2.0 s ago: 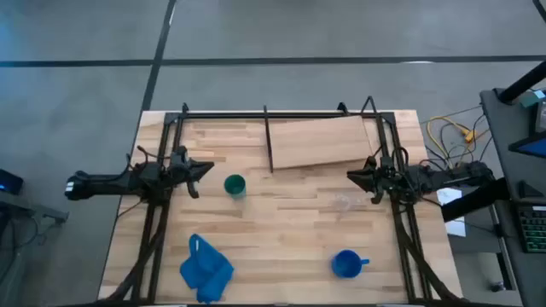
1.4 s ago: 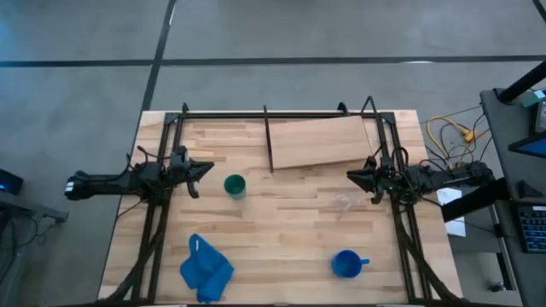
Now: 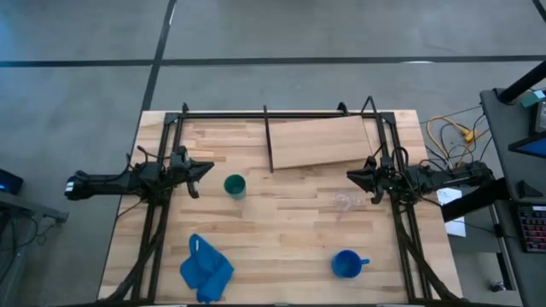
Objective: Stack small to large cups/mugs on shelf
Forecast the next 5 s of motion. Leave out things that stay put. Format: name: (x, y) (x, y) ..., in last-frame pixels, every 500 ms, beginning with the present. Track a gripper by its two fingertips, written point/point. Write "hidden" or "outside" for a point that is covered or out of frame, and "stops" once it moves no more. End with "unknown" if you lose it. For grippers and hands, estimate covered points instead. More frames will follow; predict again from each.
robot's left gripper: (215, 166)/(215, 166) (215, 166)/(215, 166) (215, 166)/(215, 166) (215, 166)/(215, 166) (215, 166)/(215, 166) (215, 166)/(215, 166) (215, 166)/(215, 166) (215, 164)/(215, 164) (196, 147)/(196, 147) (194, 133)/(194, 133) (209, 140)/(209, 140)
robot's right gripper: (347, 175)/(347, 173) (347, 175)/(347, 173) (347, 175)/(347, 173) (347, 175)/(347, 173) (347, 175)/(347, 173) (347, 175)/(347, 173) (368, 148)/(367, 146) (374, 141)/(374, 138) (359, 133)/(361, 130) (365, 115)/(366, 112) (355, 125)/(356, 122)

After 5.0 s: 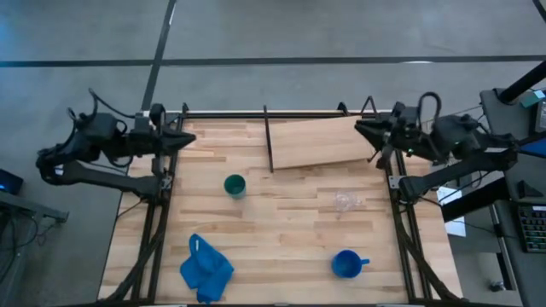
robot's left gripper: (209, 140)/(209, 140) (214, 141)/(214, 141) (223, 145)/(223, 145) (231, 150)/(231, 150) (231, 149)/(231, 149) (231, 149)/(231, 149) (231, 149)/(231, 149) (231, 153)/(231, 153) stops
robot's right gripper: (355, 125)/(356, 122) (338, 135)/(340, 132) (329, 141)/(331, 138) (329, 153)/(331, 151) (338, 177)/(340, 175) (345, 186)/(347, 184) (351, 189)/(354, 187) (355, 193)/(357, 191) stops

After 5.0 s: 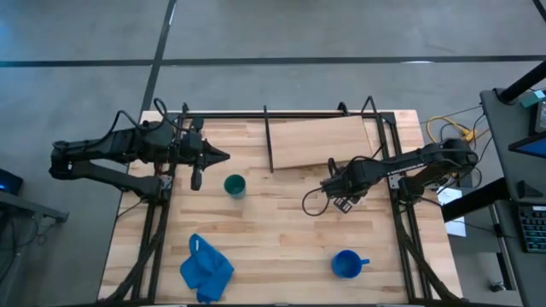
clear measuring cup: (346, 202) (346, 202) (346, 202) (341, 198) (329, 183) (319, 152) (310, 130) (298, 121) (290, 122) (291, 130) (291, 135)
robot's right gripper: (353, 194)/(357, 191) (351, 195)/(354, 192) (352, 194)/(354, 193) (348, 189)/(348, 189) (333, 175)/(333, 175) (326, 143)/(326, 143) (322, 122)/(322, 122) (311, 113)/(311, 113) (300, 111)/(300, 111) (297, 121)/(297, 121) (295, 127)/(295, 127)

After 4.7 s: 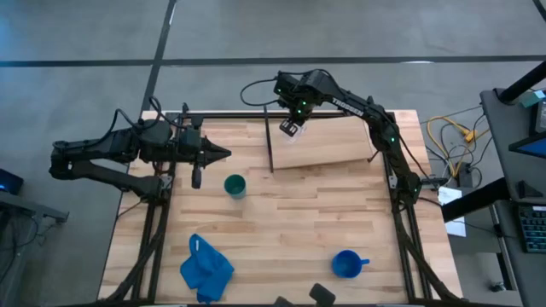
clear measuring cup: (292, 133) (291, 136) (290, 140) (289, 143) stops
robot's left gripper: (232, 152)/(232, 152) (232, 152)/(232, 152) (232, 153)/(232, 153) (232, 153)/(232, 153) (232, 153)/(232, 153) (232, 153)/(232, 153) (232, 153)/(232, 153) (232, 153)/(232, 153) (232, 154)/(232, 154) (237, 161)/(237, 161) (240, 167)/(240, 167)
robot's right gripper: (296, 123)/(296, 123) (295, 128)/(295, 128) (294, 130)/(294, 130) (293, 134)/(293, 134) (293, 135)/(294, 135) (292, 135)/(294, 133) (294, 131)/(295, 129) (297, 132)/(298, 130) (304, 135)/(305, 133) (315, 148)/(316, 146) (318, 180)/(319, 178)

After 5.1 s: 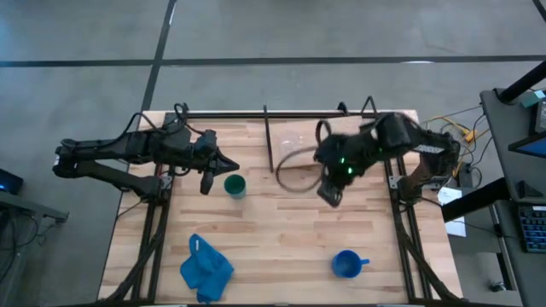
blue mug: (347, 263) (347, 263) (347, 263) (347, 263) (347, 263) (347, 263) (347, 263) (349, 262) (349, 261) (349, 257) (352, 234)
robot's right gripper: (320, 191)/(321, 189) (343, 221)/(344, 219) (366, 233)/(367, 231) (366, 247)/(367, 245) (358, 252)/(360, 250) (355, 255)/(356, 254) (354, 255)/(356, 254) (355, 253)/(356, 252) (356, 252)/(357, 251) (354, 253)/(354, 253) (360, 223)/(360, 223)

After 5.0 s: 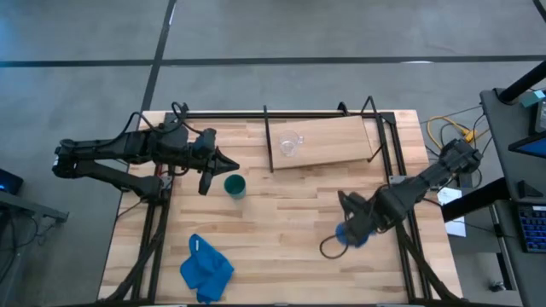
blue mug: (352, 234) (343, 201) (335, 171) (328, 151) (324, 143) stops
robot's right gripper: (360, 223)/(360, 223) (348, 188)/(348, 188) (345, 162)/(345, 162) (337, 144)/(337, 144) (332, 138)/(332, 138) stops

